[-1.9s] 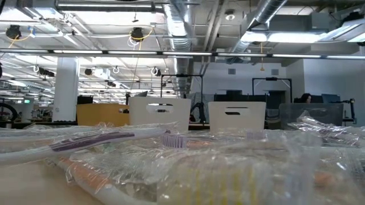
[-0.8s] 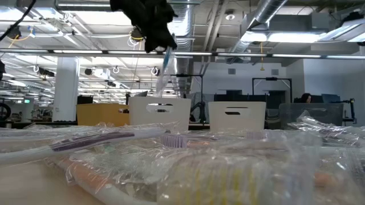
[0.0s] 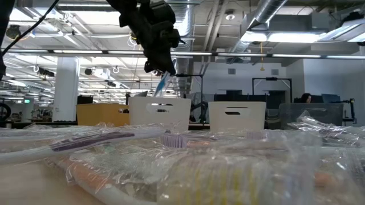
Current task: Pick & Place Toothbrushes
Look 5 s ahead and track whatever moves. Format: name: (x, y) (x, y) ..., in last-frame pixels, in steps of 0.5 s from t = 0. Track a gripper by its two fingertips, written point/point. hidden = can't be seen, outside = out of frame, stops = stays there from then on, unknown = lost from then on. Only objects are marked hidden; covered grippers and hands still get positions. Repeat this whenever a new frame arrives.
blue wrapped toothbrush: (161, 85) (161, 86) (158, 94) (159, 95) (160, 95) hidden hidden hidden hidden hidden hidden
robot's left gripper: (173, 74)/(173, 74) (172, 77)/(172, 76) (167, 87)/(168, 86) (168, 91)/(168, 90) (169, 90)/(170, 89) (169, 91)/(171, 88) (169, 92)/(171, 88) (158, 63)/(158, 59) (111, 45)/(106, 36) (103, 65)/(94, 58) (109, 71)/(96, 60)
robot's right gripper: outside outside outside outside (233, 10)/(241, 1) (233, 9)/(241, 0) (233, 9)/outside outside outside (249, 1)/outside (248, 2)/outside

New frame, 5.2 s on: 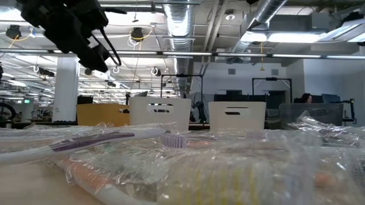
orange wrapped toothbrush: (46, 131) (46, 131) (46, 131) (47, 127) (48, 122) (55, 114) (85, 91) (116, 67) (117, 77) (111, 94) (108, 101)
robot's left gripper: (104, 70)/(88, 57) (55, 92)/(28, 82) (38, 122)/(15, 118) (16, 143)/outside (1, 143)/outside (31, 109)/(30, 109) (110, 54)/(109, 54) (112, 62)/(111, 62) (103, 82)/(103, 82) (99, 91)/(99, 91) (98, 103)/(98, 103)
robot's right gripper: (248, 1)/outside (247, 1)/outside (247, 1)/outside (246, 1)/outside (243, 5)/outside (242, 6)/outside (240, 6)/outside (236, 13)/(242, 6) (234, 21)/(239, 12) stops

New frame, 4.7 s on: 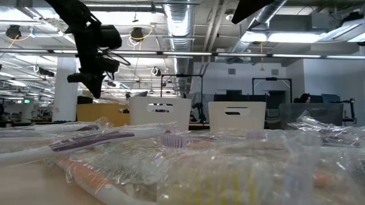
yellow plastic bin: (106, 117) (107, 117) stops
robot's left gripper: (98, 98)/(98, 98) (100, 103)/(99, 103) (102, 104)/(102, 104) (106, 104)/(106, 104) (104, 104)/(104, 104) (106, 104)/(106, 104) (105, 107)/(105, 107) (105, 107)/(105, 108) (106, 106)/(104, 108) (96, 97)/(93, 100) (109, 66)/(106, 68)
robot's right gripper: (233, 22)/(239, 12) (233, 22)/(239, 12) (233, 22)/(239, 12) (233, 22)/(239, 12) (233, 22)/(239, 12) (233, 22)/(239, 12) (233, 22)/(239, 12) (233, 22)/(239, 12) (233, 22)/(239, 13) (232, 22)/(238, 13) (249, 35)/(250, 30)

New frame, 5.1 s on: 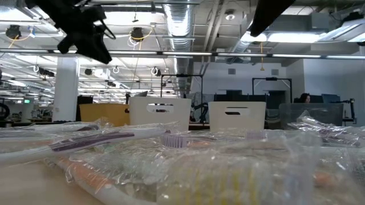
green wrapped toothbrush: (299, 137) (299, 137) (299, 137) (299, 137) (299, 137) (299, 137) (299, 136) (298, 134) (294, 113) (288, 83) (283, 61)
robot's left gripper: (111, 61)/(108, 64) (114, 50)/(108, 49) (104, 47)/(92, 45) (101, 47)/(90, 42) (103, 43)/(92, 38) (95, 63)/(83, 59) (99, 60)/(87, 56) (99, 60)/(87, 56) (99, 59)/(87, 55) (99, 59)/(87, 56) (132, 14)/(128, 15)
robot's right gripper: (252, 36)/(252, 32) (271, 69)/(260, 60) (296, 85)/(285, 80) (322, 101)/(308, 97) (327, 128)/(311, 120) (319, 137)/(304, 129) (311, 135)/(306, 132) (309, 134)/(308, 134) (300, 115)/(299, 115) (308, 66)/(308, 66) (295, 52)/(294, 51)

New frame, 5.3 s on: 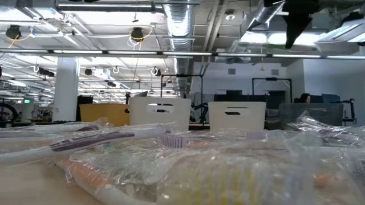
green wrapped toothbrush: (279, 46) (281, 46) (302, 52) (301, 51) (299, 50) (298, 50) (298, 50) (298, 50) (298, 55) (297, 65) (297, 75)
robot's left gripper: outside (140, 18)/(140, 20) (144, 45)/(145, 48) (137, 73)/(137, 75) (117, 97)/(116, 98) (117, 92)/(116, 93) (117, 105)/(116, 106) (108, 104)/(106, 104) (118, 68)/(119, 70) (135, 65)/(135, 63) (150, 43)/(146, 39)
robot's right gripper: (287, 47)/(287, 47) (289, 46)/(289, 46) (310, 56)/(311, 55) (309, 53)/(310, 53) (308, 53)/(308, 53) (307, 53)/(308, 53) (307, 53)/(308, 52) (307, 53)/(308, 52) (308, 55)/(308, 55) (312, 71)/(313, 71) (301, 76)/(302, 77)

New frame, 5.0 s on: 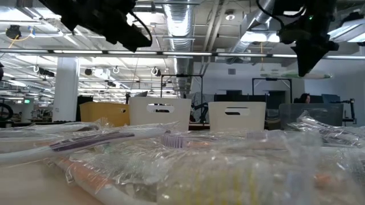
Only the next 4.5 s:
green wrapped toothbrush: (297, 75) (299, 87) (301, 98) (303, 105) stops
robot's left gripper: (150, 43)/(146, 39) (117, 4)/outside (127, 17)/(117, 8) (130, 19)/(122, 10) (111, 36)/(101, 27) stops
robot's right gripper: (301, 76)/(302, 77) (311, 90)/(312, 90) (308, 103)/(310, 102) (312, 102)/(315, 100) (315, 99)/(318, 98) (313, 97)/(315, 95) (290, 101)/(291, 100) (284, 112)/(285, 111) (287, 119)/(288, 118) (282, 118)/(284, 116)

